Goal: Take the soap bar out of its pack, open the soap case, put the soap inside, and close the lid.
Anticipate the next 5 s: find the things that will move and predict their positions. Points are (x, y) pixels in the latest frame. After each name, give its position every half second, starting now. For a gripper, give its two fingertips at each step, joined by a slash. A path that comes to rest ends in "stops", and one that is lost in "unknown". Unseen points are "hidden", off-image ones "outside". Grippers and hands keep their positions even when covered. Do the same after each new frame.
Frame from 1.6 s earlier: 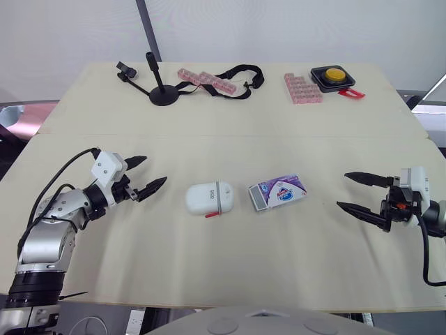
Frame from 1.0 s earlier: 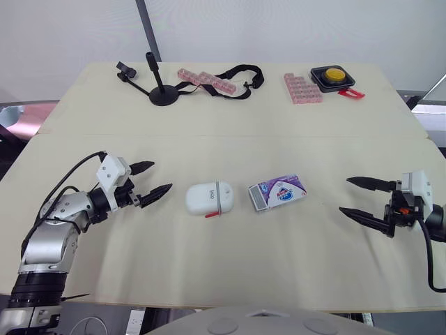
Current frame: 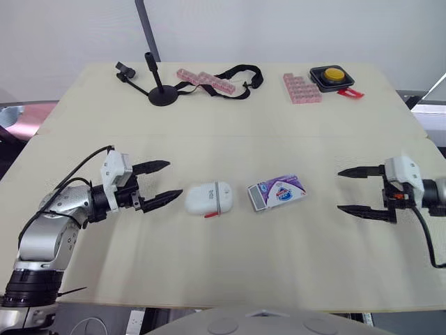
purple and white soap carton: (277, 193) (277, 193) (277, 193) (277, 193) (277, 193) (277, 193) (279, 193) (283, 189) (289, 184) (300, 177) (328, 166)
left gripper: (170, 163)/(183, 190) (184, 187)/(194, 220) (195, 206)/(204, 245) (196, 209)/(206, 248) (197, 206)/(208, 244) (198, 204)/(209, 242) (199, 204)/(211, 242) stops
right gripper: (337, 174)/(337, 206) (311, 170)/(317, 202) (289, 168)/(300, 199) (283, 173)/(295, 204) (284, 174)/(297, 206) (287, 176)/(297, 205) (289, 176)/(297, 203) (293, 172)/(302, 199) (299, 165)/(310, 192) (310, 159)/(320, 186) (340, 157)/(339, 182)

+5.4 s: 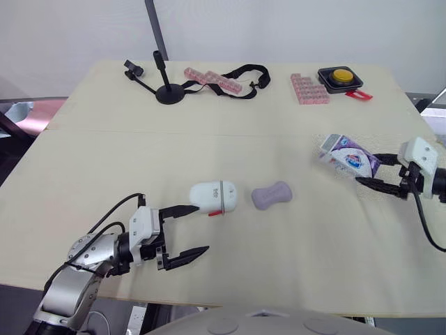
purple and white soap carton: (350, 157) (366, 152) (381, 147) (377, 155) (375, 155) (375, 155) stops
white soap case lid: (231, 197) (231, 197) (231, 197) (231, 197) (231, 197) (232, 197) (235, 197) (235, 197) (236, 197) (236, 197) (239, 193)
left gripper: (200, 208)/(210, 246) (202, 207)/(213, 245) (205, 205)/(215, 244) (200, 206)/(210, 245) (194, 188)/(203, 223) (198, 176)/(203, 209) (206, 180)/(209, 212) (210, 181)/(212, 214) (212, 183)/(213, 215) (212, 182)/(214, 213) (214, 178)/(216, 209)
right gripper: (364, 156)/(355, 178) (379, 157)/(364, 171) (394, 158)/(373, 163) (394, 152)/(369, 159) (365, 131)/(347, 154) (296, 185)/(296, 219) (292, 181)/(292, 214) (299, 183)/(298, 215) (311, 186)/(310, 218) (316, 189)/(314, 222) (311, 186)/(308, 217)

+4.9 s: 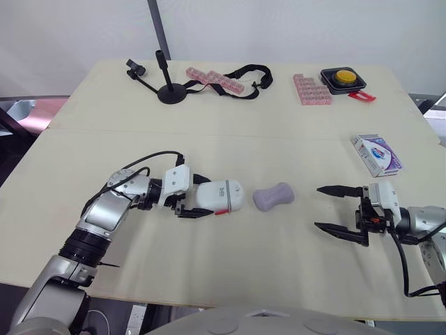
purple and white soap carton: (377, 156) (383, 159) (387, 160) (390, 161) (392, 162) (393, 163) (398, 165) (404, 168) (400, 167) (401, 167) (393, 163)
lavender soap bar: (272, 196) (277, 198) (280, 199) (281, 199) (283, 199) (284, 199) (286, 200) (287, 200) (287, 200) (287, 200) (283, 198)
white soap case body: (213, 197) (222, 183) (228, 178) (231, 179) (234, 180) (235, 181) (235, 180) (234, 180) (234, 181) (233, 180) (227, 186)
white soap case lid: (237, 195) (248, 182) (254, 178) (258, 179) (263, 180) (272, 182) (310, 175) (355, 167) (351, 168) (356, 170) (350, 167)
grey ribbed soap tray: hidden hidden hidden hidden hidden (242, 181) (242, 181) (240, 180) (240, 181) (238, 180) (233, 186)
left gripper: (212, 181)/(214, 211) (222, 167)/(224, 200) (228, 161)/(230, 196) (232, 161)/(233, 196) (234, 162)/(236, 197) (235, 163)/(236, 199) (234, 163)/(236, 198) (232, 164)/(235, 198) (232, 165)/(235, 199) (229, 165)/(234, 198) (224, 170)/(227, 203)
right gripper: (316, 189)/(314, 223) (289, 175)/(283, 194) (272, 172)/(267, 182) (264, 175)/(260, 181) (260, 178)/(257, 180) (268, 179)/(266, 181) (306, 172)/(303, 176) (352, 162)/(348, 171) (351, 163)/(346, 172) (355, 138)/(341, 159) (341, 167)/(334, 195)

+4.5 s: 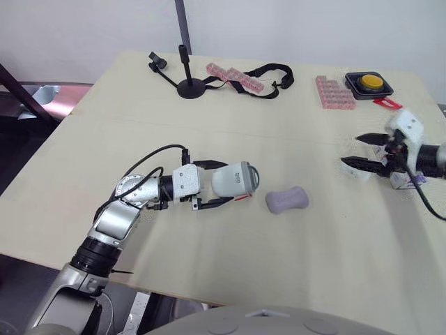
purple and white soap carton: (401, 167) (393, 163) (386, 159) (381, 156) stops
lavender soap bar: (287, 200) (283, 198) (279, 197) (277, 195) stops
white soap case body: (233, 180) (227, 186) (222, 192) (219, 194) (218, 193) (218, 193) (209, 192) (197, 190) (194, 192) (191, 193) (190, 194)
white soap case lid: (356, 170) (350, 167) (344, 164) (340, 162) (340, 162) (340, 162) (340, 162) (340, 162) (340, 162) (340, 162) hidden
grey ribbed soap tray: (238, 180) (233, 186) (227, 192) (225, 196) (226, 196) (231, 198) (236, 202) stops
left gripper: (229, 165)/(234, 198) (224, 170)/(227, 203) (220, 175)/(220, 208) (218, 178)/(216, 210) (216, 176)/(213, 207) (215, 176)/(211, 206) (207, 175)/(203, 206) (196, 173)/(191, 203) (196, 171)/(190, 203) (195, 174)/(190, 207) (194, 192)/(196, 228)
right gripper: (355, 138)/(341, 159) (341, 167)/(334, 195) (327, 196)/(326, 232) (317, 212)/(319, 252) (315, 211)/(318, 250) (313, 210)/(315, 248) (311, 210)/(313, 247) (310, 207)/(311, 245) (310, 206)/(311, 244) (307, 202)/(309, 240) (291, 192)/(297, 229)

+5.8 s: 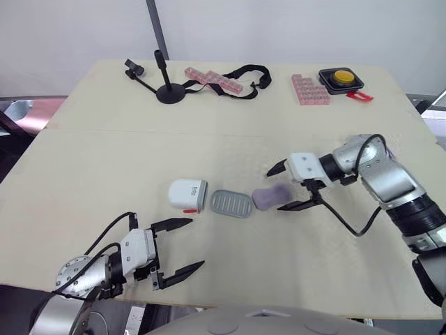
lavender soap bar: (272, 197) (271, 197) (270, 196) (245, 191) (236, 192) (232, 198) (230, 202) stops
left gripper: (193, 220)/(205, 261) (191, 222)/(203, 263) (185, 222)/(199, 260) (181, 219)/(196, 256) (180, 214)/(196, 249) (181, 211)/(197, 246) (182, 213)/(197, 248) (180, 207)/(196, 241) (178, 196)/(194, 230) (175, 185)/(191, 218) (171, 178)/(177, 211)
right gripper: (266, 176)/(277, 209) (264, 184)/(273, 209) (262, 187)/(268, 204) (239, 182)/(242, 201) (231, 183)/(231, 202) (229, 189)/(227, 208) (226, 186)/(222, 212) (236, 186)/(234, 218) (255, 191)/(255, 226) (273, 196)/(276, 234) (275, 195)/(279, 233)

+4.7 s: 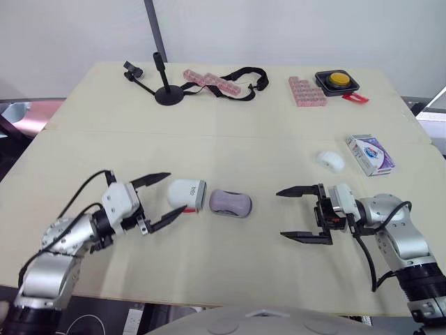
purple and white soap carton: (371, 154) (374, 156) (378, 158) (380, 159) stops
lavender soap bar: (230, 202) (232, 202) (235, 202) (235, 202) (235, 202) (235, 202) (235, 202) (234, 202) (234, 200) (250, 199) (258, 198)
white soap case body: (186, 195) (188, 195) (191, 194) (191, 194) (191, 194) (192, 194) (191, 196) (191, 198) (192, 197) (202, 195) (214, 193)
white soap case lid: (331, 160) (334, 162) (337, 163) (339, 164) stops
grey ribbed soap tray: (230, 204) (232, 204) (236, 204) (236, 204) (236, 204) (236, 204) (236, 204) (235, 203) (234, 201) (250, 200) (258, 200)
left gripper: (171, 173)/(187, 205) (170, 181)/(171, 216) (180, 177)/(175, 210) (189, 176)/(183, 207) (194, 178)/(189, 209) (194, 178)/(190, 208) (193, 180)/(188, 211) (192, 181)/(187, 212) (193, 181)/(189, 212) (203, 179)/(199, 210) (215, 177)/(211, 207)
right gripper: (275, 194)/(279, 233) (275, 195)/(279, 233) (279, 199)/(284, 237) (280, 199)/(283, 237) (282, 199)/(285, 236) (276, 197)/(279, 234) (250, 189)/(248, 223) (235, 186)/(231, 217) (237, 189)/(232, 215) (253, 190)/(249, 213) (261, 188)/(257, 212)

